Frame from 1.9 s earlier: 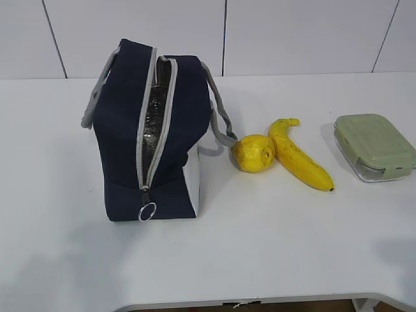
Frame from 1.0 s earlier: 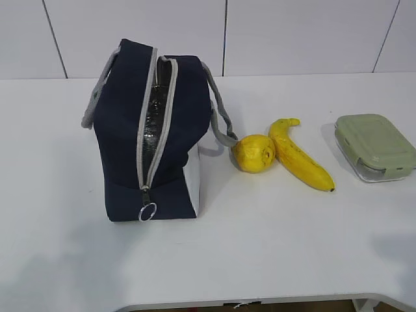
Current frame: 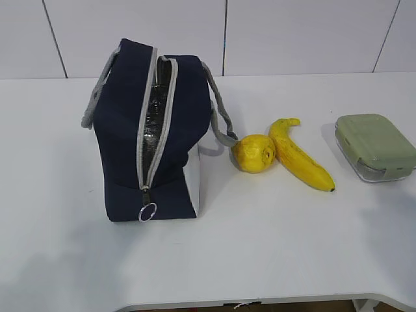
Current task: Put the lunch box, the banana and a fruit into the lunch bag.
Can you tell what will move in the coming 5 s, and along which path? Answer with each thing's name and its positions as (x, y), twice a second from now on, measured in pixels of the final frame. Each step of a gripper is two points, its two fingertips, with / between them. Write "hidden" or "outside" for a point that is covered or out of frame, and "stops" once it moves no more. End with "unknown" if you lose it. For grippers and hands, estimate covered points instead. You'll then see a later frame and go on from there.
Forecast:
glass lunch box with green lid: (376, 148) (376, 148) (376, 148) (376, 148) (376, 148) (376, 148) (376, 148) (375, 147) (372, 146) (368, 148) (363, 151)
robot's right gripper: outside outside outside (400, 94)/outside outside outside outside (396, 114)/outside (383, 129)/(403, 136) (378, 126)/(395, 133) (375, 135)/(392, 144)

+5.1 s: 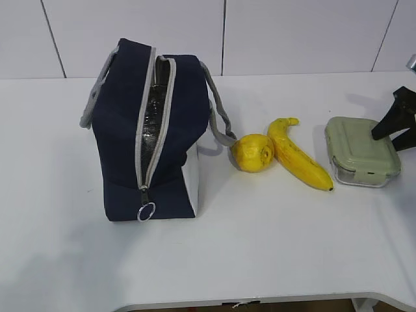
glass lunch box with green lid: (362, 151) (362, 151) (362, 151) (362, 151) (362, 151) (362, 151) (362, 151) (358, 151) (355, 151) stops
robot's right gripper: (375, 136)/(393, 146) (370, 126)/(390, 139) (406, 97)/outside (415, 77)/outside outside (407, 120)/outside (393, 142)/(408, 159) (375, 140)/(388, 156) (364, 141)/(377, 157) (364, 141)/(374, 155) (364, 140)/(374, 154)

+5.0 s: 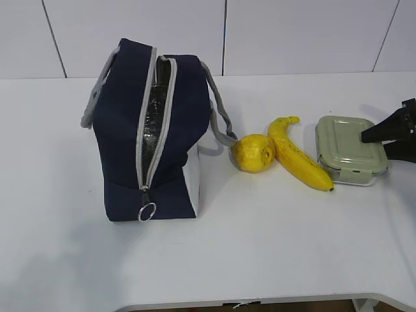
glass lunch box with green lid: (352, 150) (351, 150) (358, 149) (337, 115) (317, 82) (297, 49) (268, 49) (240, 50) (216, 61) (201, 85) (186, 108)
navy lunch bag with grey trim: (151, 132) (151, 132) (151, 132) (151, 132) (151, 132) (151, 132) (151, 132) (151, 132) (146, 133) (133, 136) (120, 140)
robot's left gripper: outside outside outside outside outside outside outside (63, 65)/(78, 55) (115, 83)/(130, 76) (125, 93)/(126, 92) (114, 63)/(115, 63)
robot's right gripper: (364, 140)/(374, 154) (364, 140)/(373, 153) (369, 136)/(379, 149) (376, 120)/(387, 133) (360, 78)/(371, 93) (315, 31)/(324, 52) (266, 26)/(275, 49) (239, 31)/(249, 54) (239, 31)/(249, 54) (207, 37)/(219, 61) (194, 89)/(207, 108)

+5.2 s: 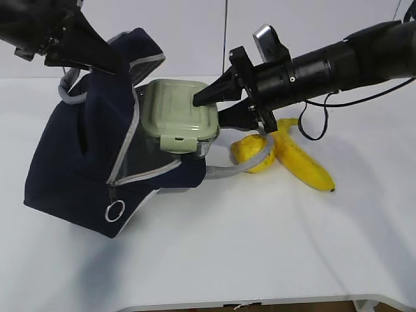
glass lunch box with green lid: (180, 118) (154, 119) (144, 135) (143, 143) hidden (142, 155) stops
navy lunch bag with grey trim: (115, 141) (119, 140) (126, 141) (132, 143) stops
robot's left gripper: (117, 67)/(118, 66) (138, 76)/(138, 76) (142, 88)/(143, 87) (144, 94)/(145, 94) (144, 94)/(145, 94) (144, 94)/(145, 93) (144, 94)/(144, 94) (142, 99)/(143, 99) stops
robot's right gripper: (194, 102)/(206, 120) (151, 102)/(163, 118) (149, 127)/(161, 142) (153, 144)/(167, 159) (151, 130)/(168, 145) (181, 106)/(203, 112) (237, 61)/(262, 58) (271, 110)/(296, 103) (284, 131)/(308, 121) (281, 149)/(305, 139) (281, 162)/(304, 152)

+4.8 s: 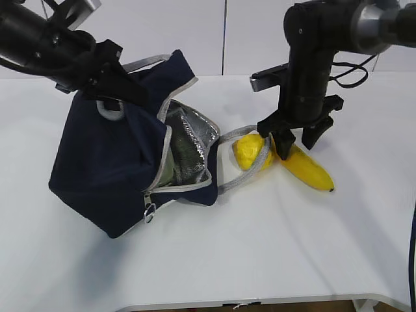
yellow banana: (298, 157) (298, 157) (298, 149) (283, 115) (229, 113) (196, 117) (175, 122) (160, 126) (148, 131) (146, 135) (140, 134)
navy lunch bag with grey trim: (133, 144) (133, 145) (132, 144) (130, 141) (129, 140) (130, 136) (130, 136) (129, 136) (128, 136) (128, 137) (122, 137)
robot's left gripper: (141, 101)/(142, 101) (139, 103)/(140, 103) (139, 103)/(139, 103) (123, 91)/(124, 90) (127, 85)/(127, 85) (131, 71)/(132, 71) (132, 70)/(132, 69) (133, 70)/(133, 70) (133, 70)/(133, 70) (132, 73)/(132, 72) (102, 79)/(102, 78)
robot's right gripper: (282, 155)/(305, 145) (282, 167)/(302, 158) (285, 158)/(299, 152) (265, 115)/(281, 111) (207, 107)/(220, 109) (185, 119)/(199, 122) (148, 130)/(162, 133) (140, 118)/(153, 121) (133, 125)/(149, 128) (133, 122)/(159, 123) (189, 95)/(217, 87)

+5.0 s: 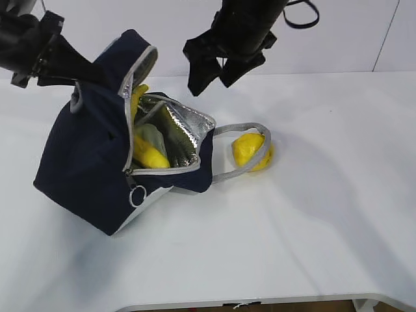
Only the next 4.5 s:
glass lunch box with green lid: (135, 155) (125, 154) (107, 155) hidden hidden hidden hidden hidden hidden hidden
yellow banana: (140, 133) (116, 137) (95, 144) hidden hidden hidden hidden hidden hidden hidden
navy lunch bag with grey trim: (122, 137) (107, 142) (93, 150) (72, 156) stops
robot's left gripper: (98, 80)/(99, 80) (65, 104)/(65, 104) (36, 130)/(36, 130) (16, 141)/(16, 141) stops
robot's right gripper: (193, 91)/(221, 83) (226, 90)/(257, 80) (245, 98)/(276, 85) (245, 114)/(275, 101) (239, 142)/(263, 125) (238, 147)/(261, 130) (238, 156)/(264, 136) (242, 160)/(266, 138) stops

